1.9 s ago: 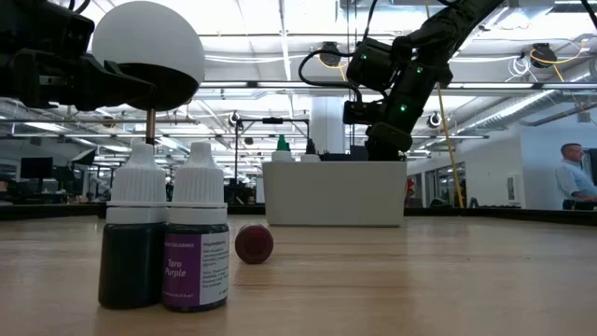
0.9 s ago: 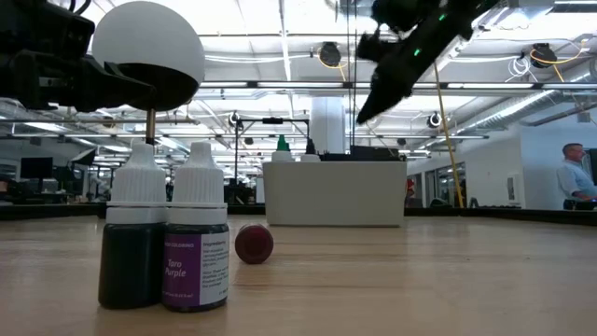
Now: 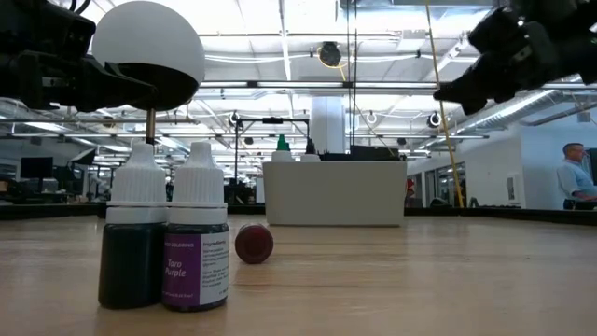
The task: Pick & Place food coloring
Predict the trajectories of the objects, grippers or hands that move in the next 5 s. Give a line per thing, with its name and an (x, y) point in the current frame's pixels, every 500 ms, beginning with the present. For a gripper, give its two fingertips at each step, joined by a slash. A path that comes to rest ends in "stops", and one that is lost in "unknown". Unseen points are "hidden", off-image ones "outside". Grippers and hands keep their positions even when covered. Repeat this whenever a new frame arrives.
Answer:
robot's left gripper: (158, 92)/(155, 92) (159, 80)/(157, 81) (159, 84)/(156, 84) (157, 100)/(154, 98) (157, 87)/(154, 84) (203, 41)/(200, 37) outside outside outside outside (91, 49)/outside
robot's right gripper: (436, 85)/(436, 85) (443, 77)/(443, 77) (445, 89)/(445, 89) (447, 84)/(447, 84) (447, 82)/(447, 82) (448, 91)/(448, 91) (448, 91)/(448, 91) (449, 96)/(449, 96) stops

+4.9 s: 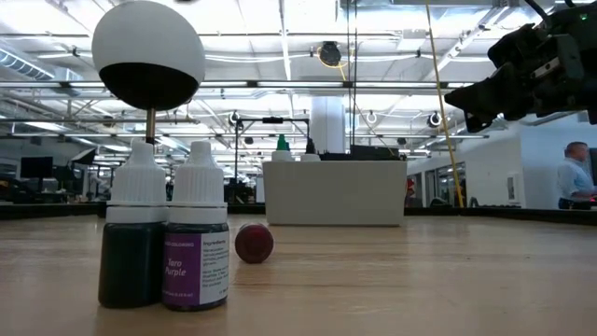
robot's left gripper: outside (45, 120)/outside (40, 212)/outside (51, 213)/outside outside outside (8, 272)/outside (2, 272)/outside outside outside outside

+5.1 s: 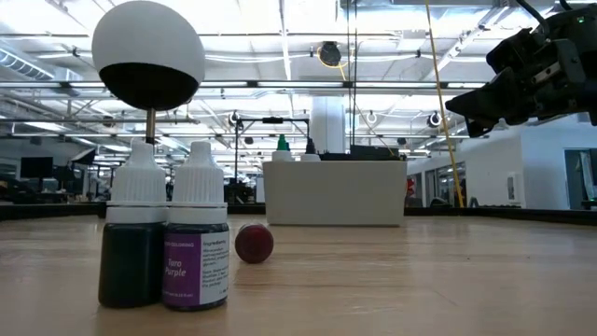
dark food coloring bottle: hidden (103, 2) (166, 29) (227, 70) (261, 99) (270, 114) (305, 110) (346, 102) (361, 116) (366, 133) hidden
robot's left gripper: outside outside (171, 36)/(160, 24) (238, 79)/(233, 73) (269, 105)/(266, 102) (269, 121)/(267, 120) (304, 99)/(304, 97) (336, 112)/(336, 111) (368, 121)/(368, 121) (362, 144)/(362, 145) (365, 165)/(364, 166)

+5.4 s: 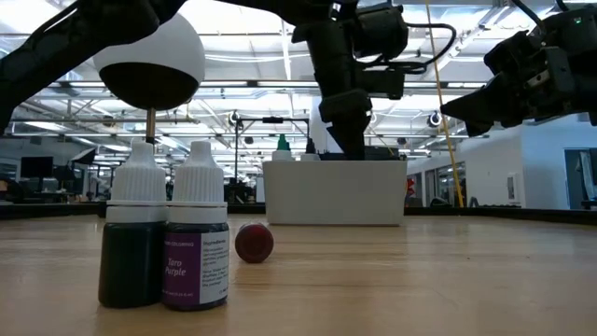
robot's left gripper: (363, 170)/(363, 171) (368, 180)/(368, 181) (366, 189)/(365, 191) (361, 199)/(360, 201) (364, 199)/(362, 201) (363, 198)/(361, 200) (369, 164)/(367, 167) (362, 168)/(361, 168) (358, 167)/(358, 167) (332, 65)/(332, 65) outside

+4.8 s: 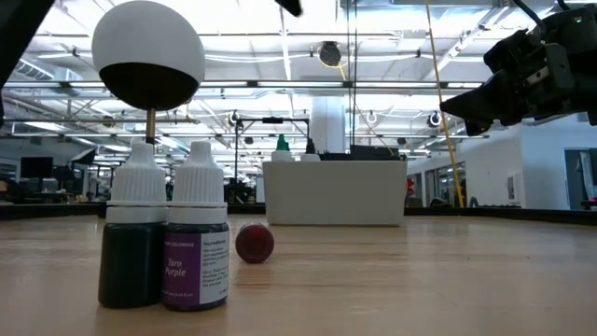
robot's left gripper: (302, 20)/(302, 20) outside outside (167, 27)/(167, 27) (149, 20)/(149, 20) (126, 31)/(126, 31) (152, 91)/(152, 91) (148, 119)/(148, 119) (138, 139)/(138, 139) (146, 122)/(145, 122) (148, 121)/(144, 121)
robot's right gripper: (445, 105)/(445, 105) (445, 106)/(445, 106) (444, 107)/(444, 107) (444, 108)/(444, 108) (444, 105)/(444, 105) (444, 106)/(444, 106) (442, 98)/(442, 98) (443, 104)/(443, 104) (443, 106)/(443, 106) (443, 104)/(443, 104) (433, 53)/(433, 53)

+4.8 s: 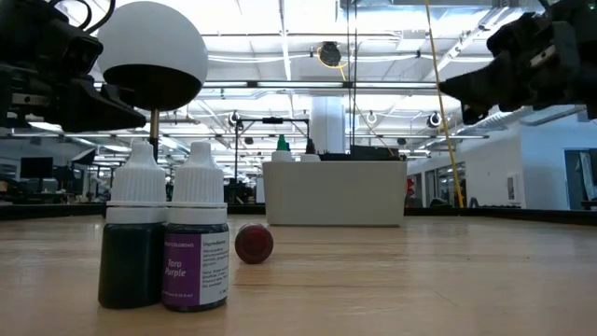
robot's left gripper: (147, 121)/(144, 121) (150, 111)/(147, 110) (152, 107)/(148, 106) (152, 107)/(148, 106) (153, 101)/(150, 100) (154, 102)/(151, 100) (154, 102)/(151, 100) (154, 104)/(150, 102) (153, 108)/(150, 106) stops
robot's right gripper: (439, 73)/(439, 73) (431, 50)/(431, 50) (372, 50)/(372, 50) (327, 23)/(327, 23) outside outside outside outside outside outside outside/(204, 33)

